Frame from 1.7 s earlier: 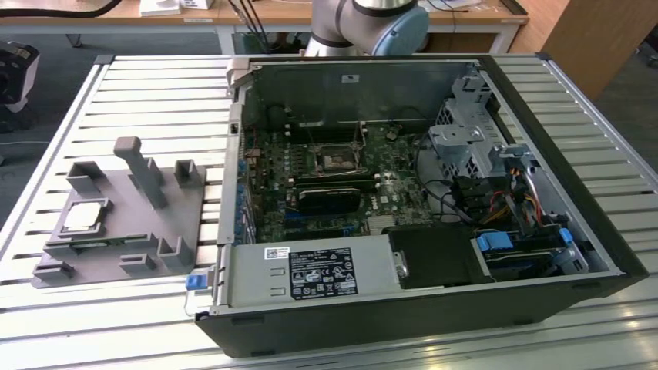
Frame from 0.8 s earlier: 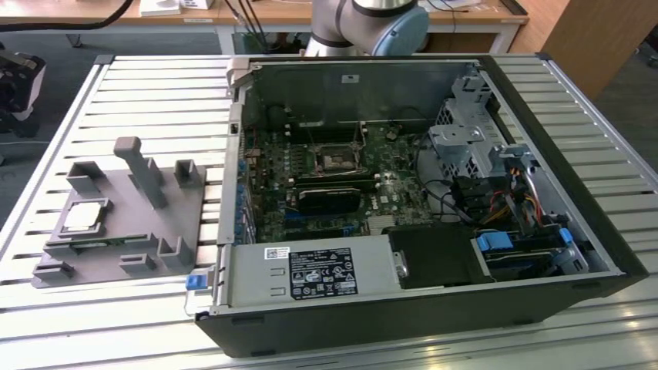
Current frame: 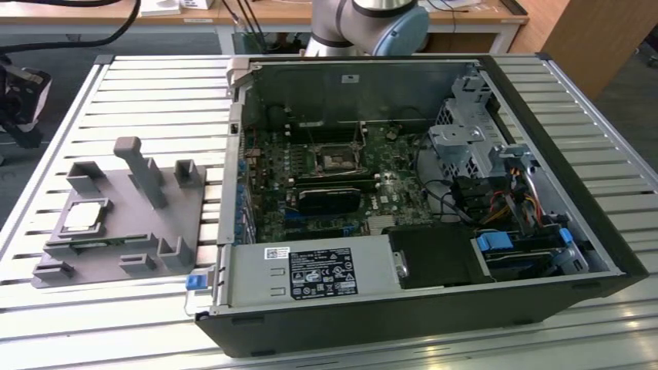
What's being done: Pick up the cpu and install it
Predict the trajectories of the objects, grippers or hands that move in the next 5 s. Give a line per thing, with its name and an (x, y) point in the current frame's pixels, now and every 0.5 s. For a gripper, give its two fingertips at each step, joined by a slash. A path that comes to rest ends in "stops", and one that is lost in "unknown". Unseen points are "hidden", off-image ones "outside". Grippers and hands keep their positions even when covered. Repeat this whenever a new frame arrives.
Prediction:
gripper: (43, 173)/(43, 173) (49, 179)/(43, 179) (59, 185)/(37, 186) (69, 188)/(30, 190) (77, 191)/(24, 193) (79, 195)/(25, 197) (81, 199)/(28, 202) (82, 204)/(30, 208) (84, 208)/(33, 212) (83, 211)/(38, 215) (85, 214)/(40, 219)

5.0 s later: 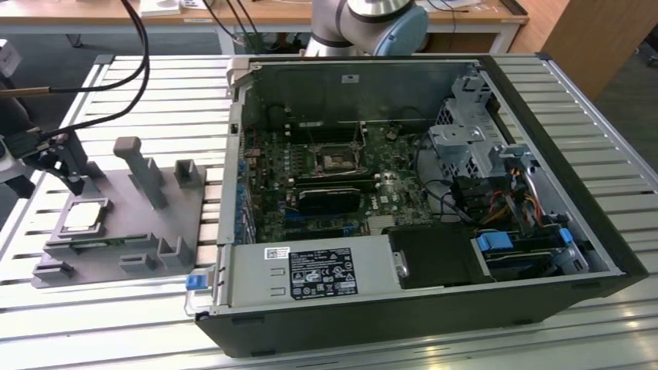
gripper: (85, 214)/(40, 219) (88, 217)/(44, 221) (89, 219)/(46, 223) (91, 221)/(48, 225) (92, 223)/(50, 228) (95, 226)/(53, 230) (97, 228)/(55, 232) (98, 229)/(57, 234) (101, 231)/(60, 235) stops

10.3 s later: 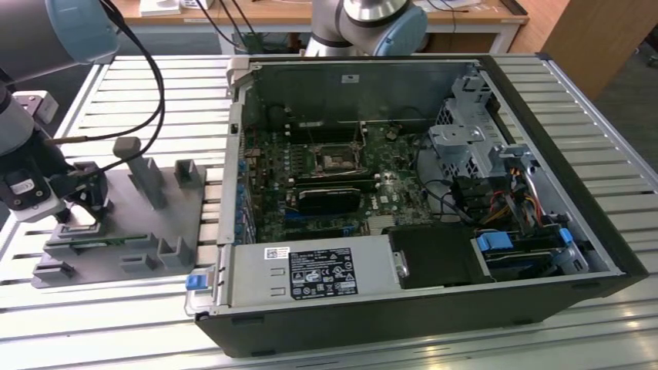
silver square CPU: (83, 216) (83, 216) (80, 213) (77, 210) (73, 206) (69, 202) (64, 197) (59, 192) (53, 186) (46, 179) (39, 173)
gripper: (106, 236)/(72, 240) (104, 237)/(75, 240) (103, 235)/(73, 238) (99, 232)/(69, 235) (96, 228)/(66, 231) (92, 225)/(61, 228) (88, 221)/(56, 224) (84, 217)/(52, 220) (79, 211)/(46, 214) (74, 206)/(40, 209) (67, 199)/(32, 202)

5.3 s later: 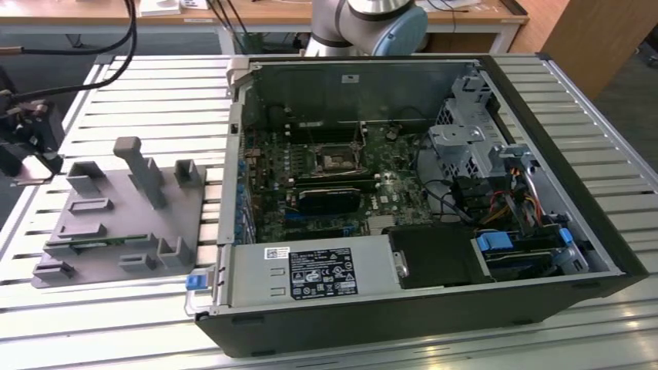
silver square CPU: (35, 169) (27, 160) (18, 151) (10, 142) (5, 134) (0, 126) (0, 118) (0, 109) (0, 104) stops
gripper: (63, 195)/(27, 198) (55, 187)/(19, 190) (47, 180)/(9, 183) (40, 172)/(1, 175) (33, 165)/outside (27, 159)/outside (20, 152)/outside (13, 145)/outside (7, 138)/outside (6, 137)/outside (11, 137)/outside

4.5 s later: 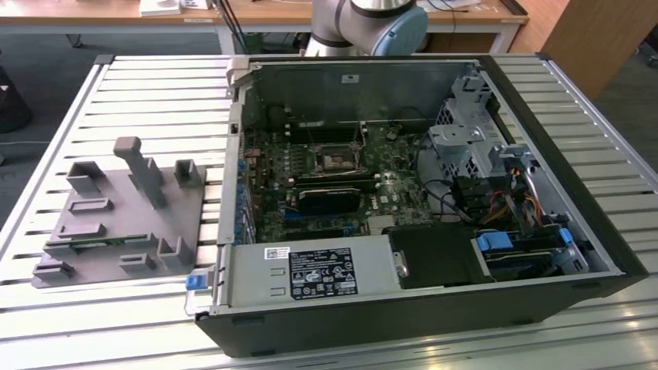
silver square CPU: (0, 101) (0, 100) (0, 100) (7, 100) (18, 100) (37, 100) (54, 100) (69, 100) (80, 99) (91, 99) (102, 99)
gripper: (6, 137)/outside (11, 137)/outside (21, 136)/outside (35, 135)/outside (53, 134)/(10, 137) (74, 133)/(31, 136) (87, 132)/(45, 135) (101, 131)/(59, 134) (113, 131)/(71, 134) (123, 130)/(81, 133) (132, 130)/(91, 133)

